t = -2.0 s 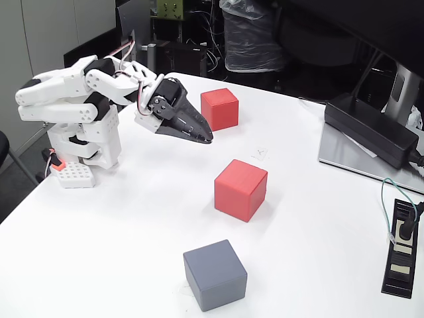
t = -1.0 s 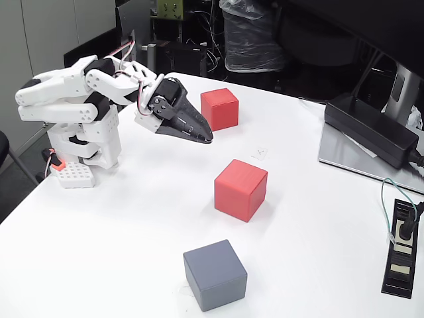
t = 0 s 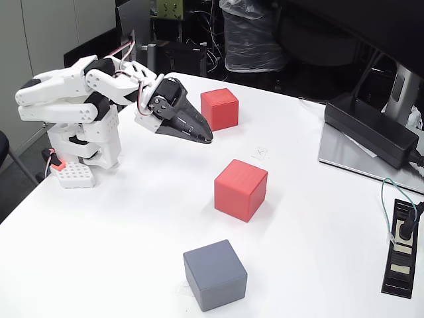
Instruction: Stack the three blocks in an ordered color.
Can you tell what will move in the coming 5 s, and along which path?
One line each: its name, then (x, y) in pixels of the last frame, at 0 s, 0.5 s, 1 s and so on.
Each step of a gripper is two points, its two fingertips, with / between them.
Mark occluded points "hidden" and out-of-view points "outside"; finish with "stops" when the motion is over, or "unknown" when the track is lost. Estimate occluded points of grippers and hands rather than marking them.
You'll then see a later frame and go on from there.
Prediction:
gripper: (213, 142)/(213, 142) (218, 116)/(218, 116) (216, 54)/(216, 54) (204, 53)/(211, 39) (212, 75)/(241, 50) (216, 93)/(248, 78) (199, 88)/(229, 78) (204, 88)/(235, 78) (200, 103)/(237, 96) (202, 114)/(238, 109) (204, 115)/(228, 111)

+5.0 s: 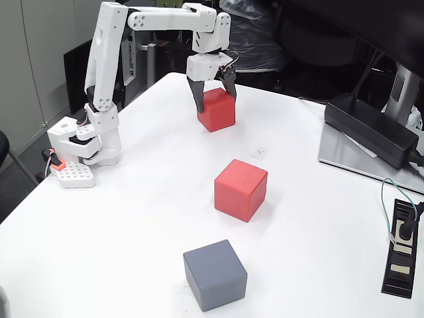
red cube: (216, 110) (244, 101) (259, 105) (256, 127) (240, 150) (235, 153) (235, 156) (237, 159) stops
gripper: (204, 115)/(228, 111) (228, 106)/(258, 101) (243, 117)/(278, 113) (236, 130)/(275, 127) (219, 153)/(260, 155) (217, 155)/(257, 158) (216, 157)/(257, 160) (216, 156)/(268, 160) (207, 138)/(264, 131) (146, 188)/(210, 174) (176, 253)/(238, 236)

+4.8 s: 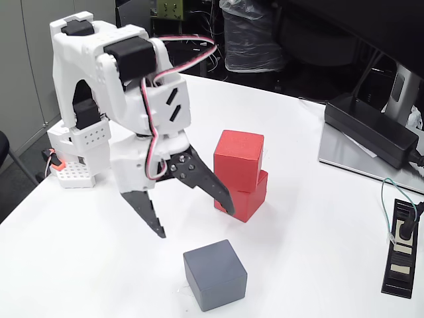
gray cube: (215, 275) (218, 274) (220, 274) (215, 275) (210, 266) (207, 239) (205, 211) (218, 92) (208, 41) (217, 63) (233, 98)
gripper: (168, 237)/(230, 220) (192, 259)/(249, 235) (192, 265)/(246, 240) (180, 277)/(235, 256) (181, 280)/(227, 263) (184, 284)/(227, 268) (175, 226)/(224, 205) (195, 100)/(236, 74) (184, 53)/(212, 30) (203, 93)/(224, 70) (222, 132)/(241, 108)

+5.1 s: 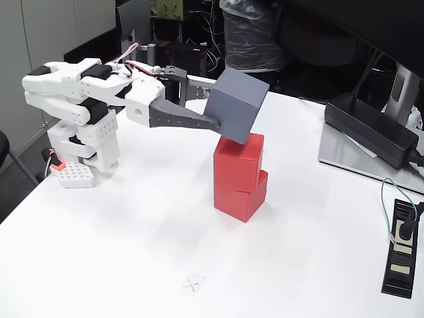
gray cube: (236, 105) (236, 111) (236, 117) (239, 124) (240, 130) stops
gripper: (224, 125)/(242, 102) (225, 122)/(243, 100) (223, 134)/(239, 115) (221, 135)/(240, 114) (213, 141)/(237, 120) (208, 90)/(236, 69) (193, 30)/outside (200, 63)/(200, 62) (203, 141)/(204, 139) (199, 171)/(200, 169) (198, 175)/(199, 174)

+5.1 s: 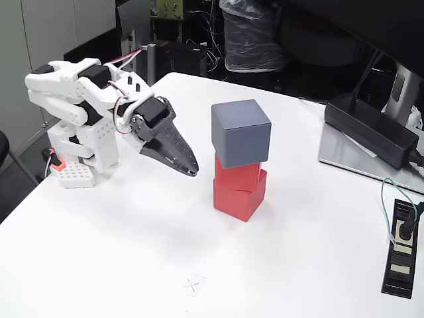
gripper: (198, 174)/(199, 173) (218, 143)/(219, 142) stops

